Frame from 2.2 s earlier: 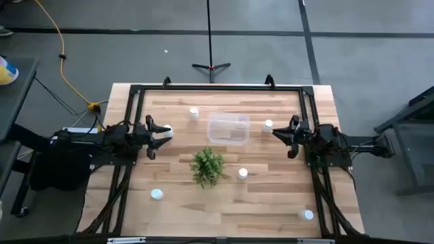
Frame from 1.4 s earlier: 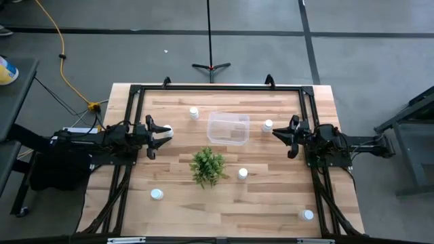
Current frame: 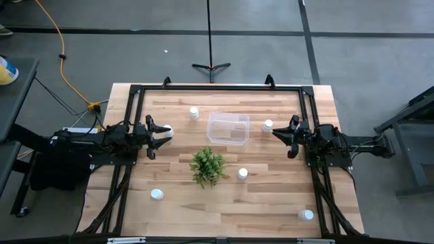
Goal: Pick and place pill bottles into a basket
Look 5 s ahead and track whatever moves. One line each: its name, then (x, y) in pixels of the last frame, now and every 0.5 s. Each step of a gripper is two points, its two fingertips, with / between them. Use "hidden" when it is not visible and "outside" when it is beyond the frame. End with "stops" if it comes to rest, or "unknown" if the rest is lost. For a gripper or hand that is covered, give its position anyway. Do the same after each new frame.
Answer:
robot's left gripper: (171, 129)/(172, 138) (171, 129)/(172, 138) (171, 129)/(172, 138) (171, 129)/(172, 138) (170, 127)/(172, 136) (169, 122)/(170, 127) (170, 126)/(171, 132) (170, 127)/(170, 128) (168, 120)/(169, 127) stops
robot's right gripper: (273, 132)/(273, 131) (273, 132)/(273, 131) (273, 132)/(273, 131) (273, 132)/(273, 131) (274, 129)/(274, 127) (275, 128)/(275, 126) (274, 128)/(274, 126) (274, 125)/(275, 123) (279, 121)/(280, 115) (279, 112)/(284, 106) (270, 121)/(276, 113)

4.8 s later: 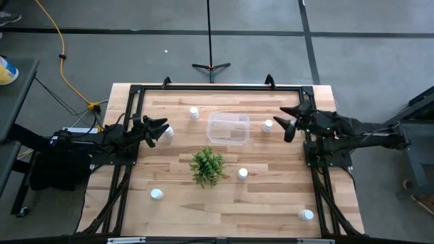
robot's right gripper: (273, 117)/(278, 109) (270, 115)/(277, 109) (262, 119)/(268, 115) (254, 108)/(261, 105) (254, 101)/(262, 99) (257, 111)/(267, 109) (255, 112)/(263, 108) (251, 107)/(261, 102) (251, 109)/(263, 105) (255, 110)/(267, 105) (256, 119)/(268, 114)

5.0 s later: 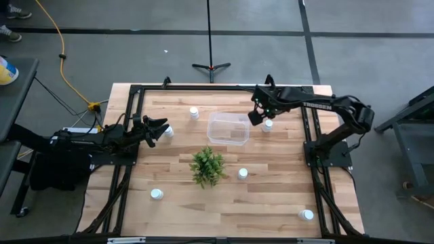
robot's right gripper: (256, 119)/(268, 114) (259, 123)/(271, 117) (260, 123)/(272, 117) (260, 126)/(272, 120) (262, 128)/(273, 121) (262, 129)/(272, 122) (262, 129)/(272, 122) (263, 128)/(272, 122) (263, 128)/(271, 123) stops

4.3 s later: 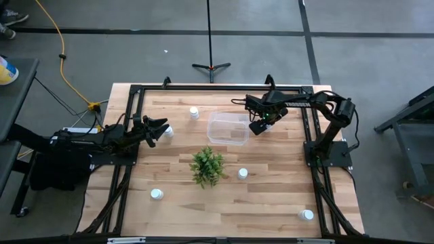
white pill bottle: (267, 126) (268, 126) (269, 127) (270, 127) (270, 127) (270, 123) (271, 121) hidden hidden (279, 125) (274, 119)
robot's right gripper: (264, 128)/(271, 123) (264, 128)/(270, 124) (267, 128)/(272, 124) (268, 128)/(273, 124) (268, 129)/(273, 125) (265, 125)/(270, 121) (268, 123)/(272, 118) (271, 122)/(276, 117) (281, 129)/(286, 125) (277, 127)/(282, 124) (271, 119)/(275, 116)

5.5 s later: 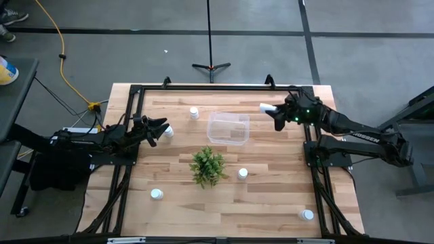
white pill bottle: (269, 108) (266, 102) (266, 99) (266, 99) (266, 98) (266, 96) (267, 95) (257, 95) (245, 94) (239, 94) (235, 98)
robot's right gripper: (266, 110)/(269, 106) (263, 104)/(266, 100) (266, 101)/(266, 95) (266, 101)/(266, 96) (266, 101)/(266, 96) (267, 99)/(267, 95) (267, 96)/(268, 93) (257, 97)/(258, 95) (243, 95)/(247, 93) (237, 94)/(241, 92) (234, 98)/(238, 97)

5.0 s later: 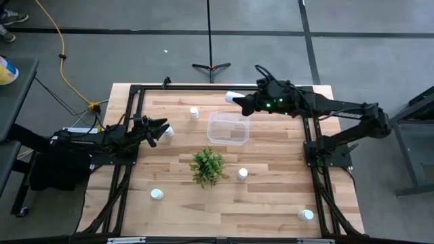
white pill bottle: (235, 98) (230, 101) hidden hidden hidden hidden hidden hidden (239, 127) stops
robot's right gripper: (234, 98)/(238, 97) (229, 101)/(233, 100) (238, 100)/(243, 99) (234, 102)/(240, 99) (233, 103)/(238, 100) (234, 107)/(240, 103) (235, 116)/(241, 112) (236, 124)/(242, 119) (240, 130)/(245, 125) stops

